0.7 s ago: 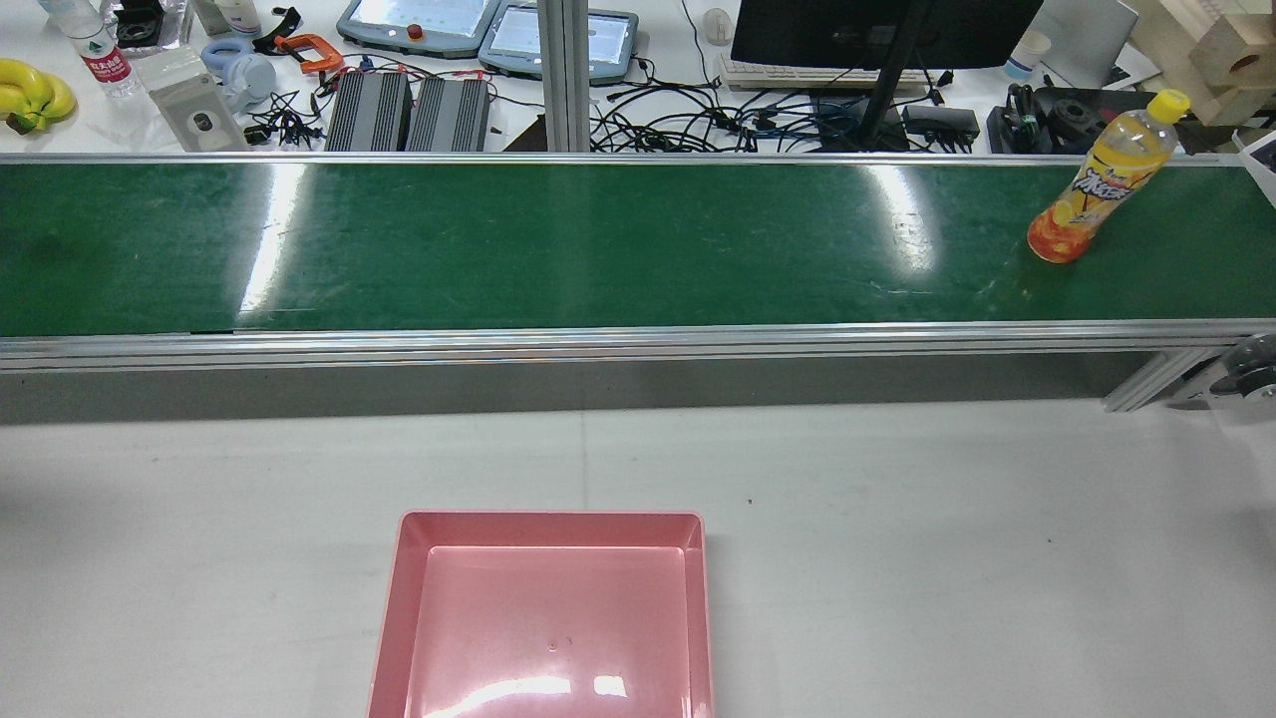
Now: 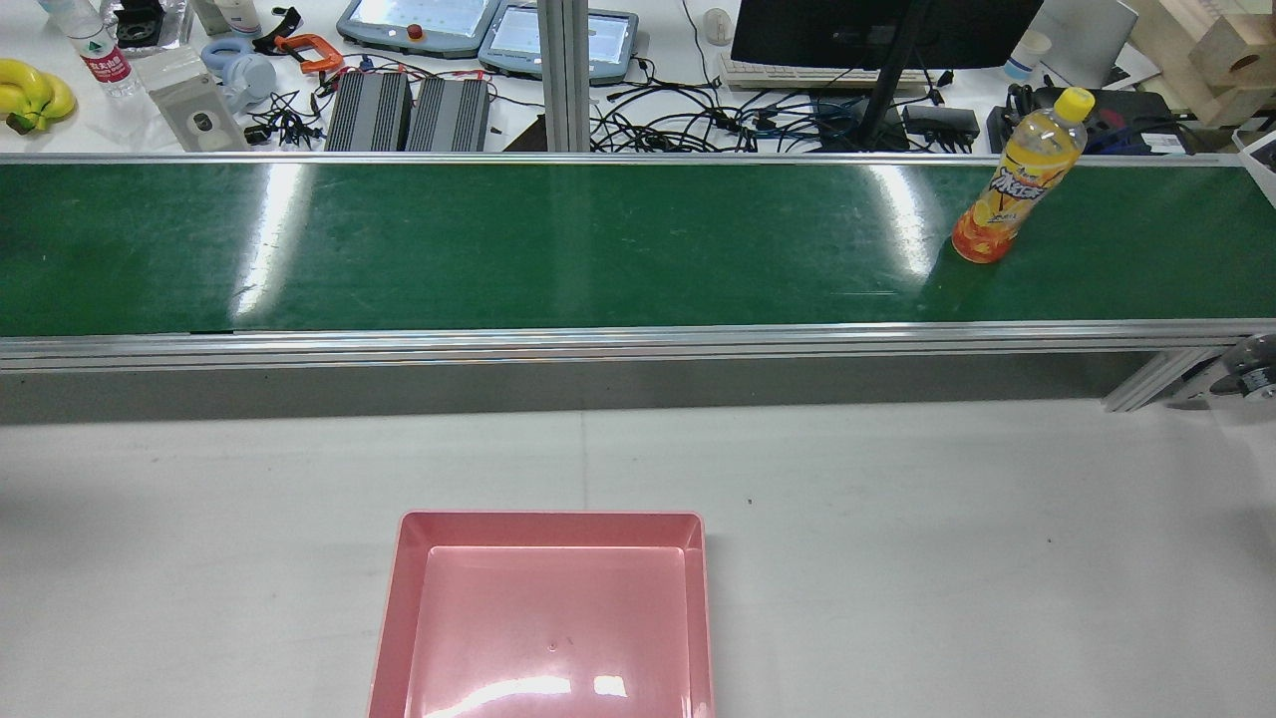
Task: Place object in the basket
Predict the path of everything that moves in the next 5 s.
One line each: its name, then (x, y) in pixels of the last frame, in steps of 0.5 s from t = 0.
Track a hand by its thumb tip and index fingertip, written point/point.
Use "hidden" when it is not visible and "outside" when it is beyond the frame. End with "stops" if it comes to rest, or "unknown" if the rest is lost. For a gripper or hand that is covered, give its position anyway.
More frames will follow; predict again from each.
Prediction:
orange drink bottle with yellow cap: (1019, 179) (967, 178) (912, 177) (850, 177) (787, 177) (723, 176) (659, 175) (595, 174) (531, 174) (482, 174) (423, 174)
robot's left hand: outside outside outside outside outside outside (41, 130) (10, 116) stops

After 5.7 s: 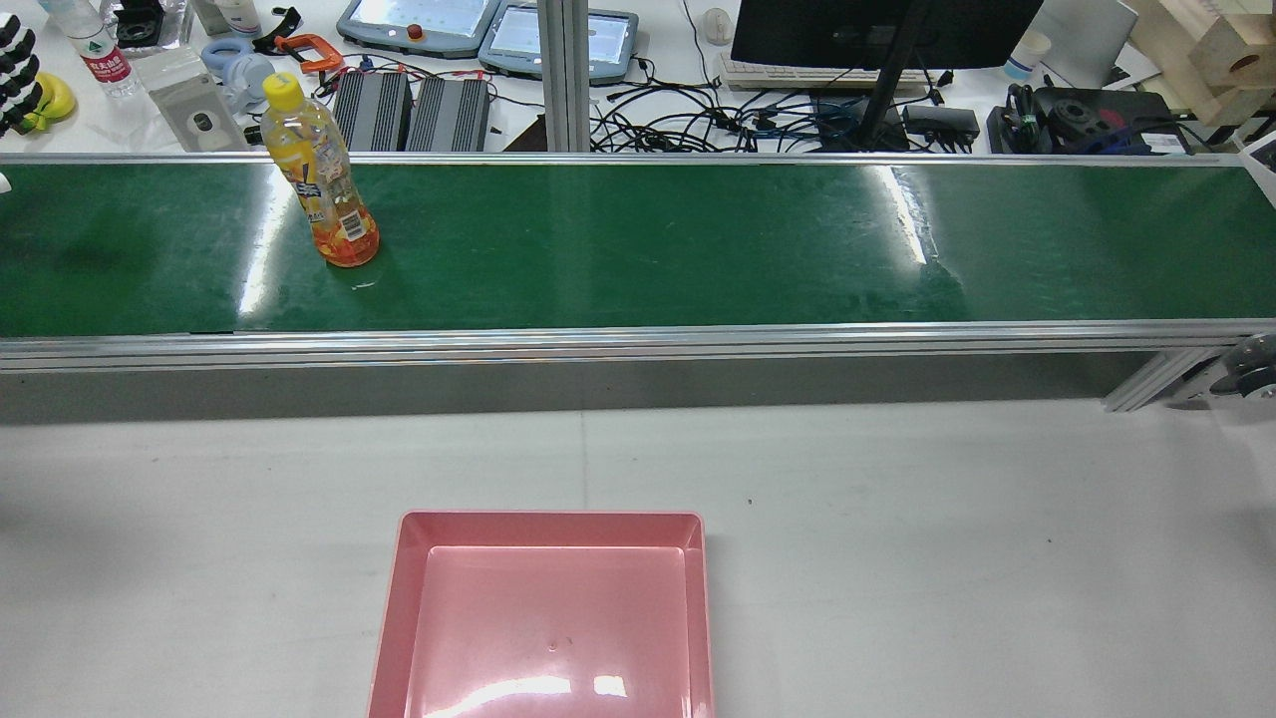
orange drink bottle with yellow cap: (319, 174) (265, 172) (210, 170) (155, 167) (137, 164) (143, 163) (191, 191) (306, 337) (429, 474) (479, 532) (518, 598)
left five-fingered robot hand: (8, 187)/(14, 18) (75, 204)/(91, 39) (126, 215)/(148, 50) (142, 212)/(164, 37) (157, 197)/(176, 56) (173, 173)/(186, 94) (229, 192)/(242, 148) (345, 363)/(367, 314) (467, 513)/(496, 447) (498, 641)/(540, 515) (481, 686)/(587, 433)

